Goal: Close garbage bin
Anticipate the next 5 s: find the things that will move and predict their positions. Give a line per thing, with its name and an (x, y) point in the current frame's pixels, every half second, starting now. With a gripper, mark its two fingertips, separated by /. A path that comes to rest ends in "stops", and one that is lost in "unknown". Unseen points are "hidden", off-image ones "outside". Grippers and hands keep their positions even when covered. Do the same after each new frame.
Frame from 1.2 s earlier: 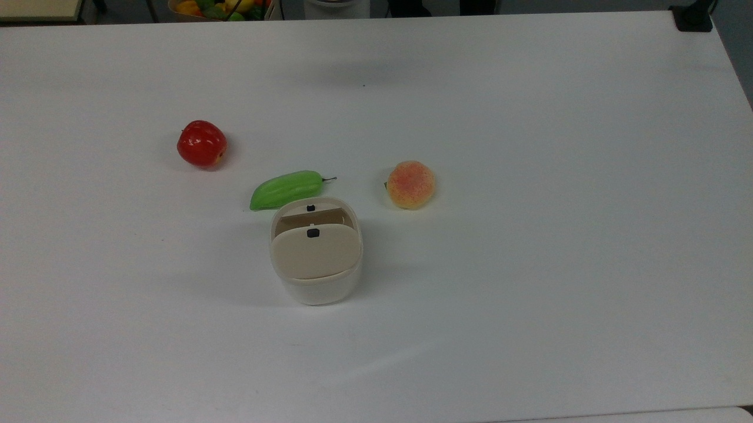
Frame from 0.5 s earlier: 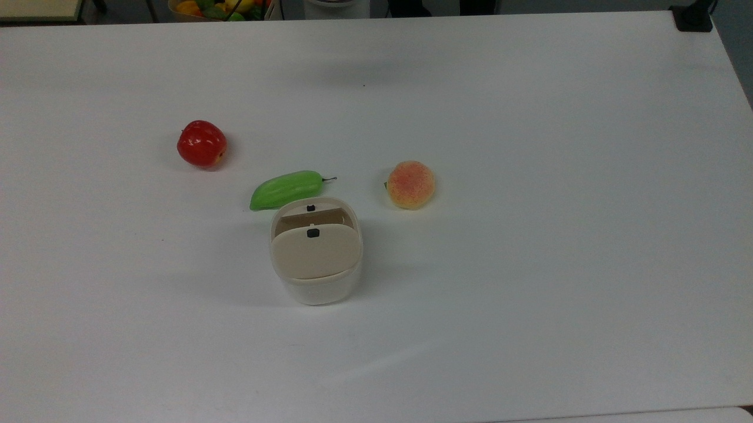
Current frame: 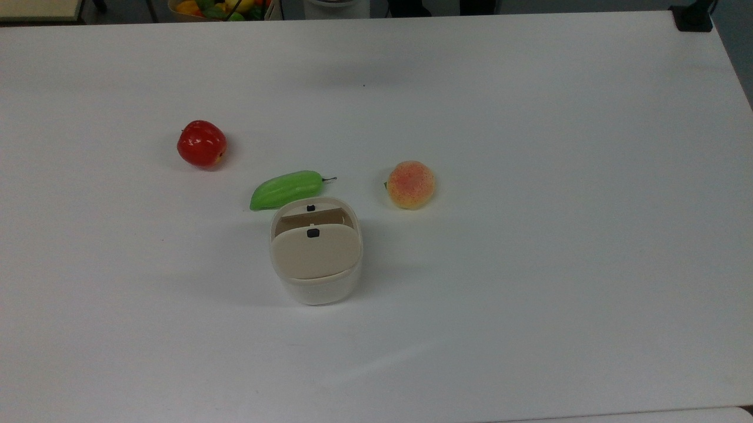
gripper: outside outside (251, 37)/(251, 37) (254, 115)/(255, 115) (283, 185)/(284, 185) (308, 240)/(309, 240) (311, 244)/(311, 244) (316, 238)/(317, 238) (313, 218)/(313, 218) (304, 213)/(304, 213) (310, 215)/(310, 215)

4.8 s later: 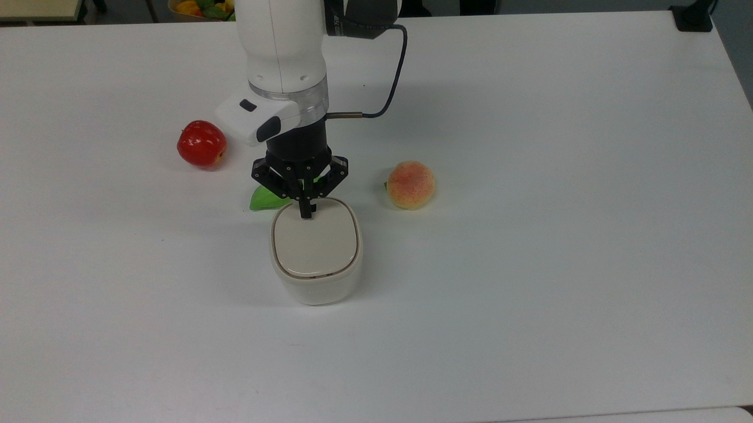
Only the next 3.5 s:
gripper: (307, 215)/(308, 215) (310, 216)/(311, 216) (310, 217)/(311, 217) (310, 217)/(311, 217) (310, 197)/(310, 197) (298, 107)/(299, 107) (284, 30)/(286, 30) (251, 19)/(293, 22)

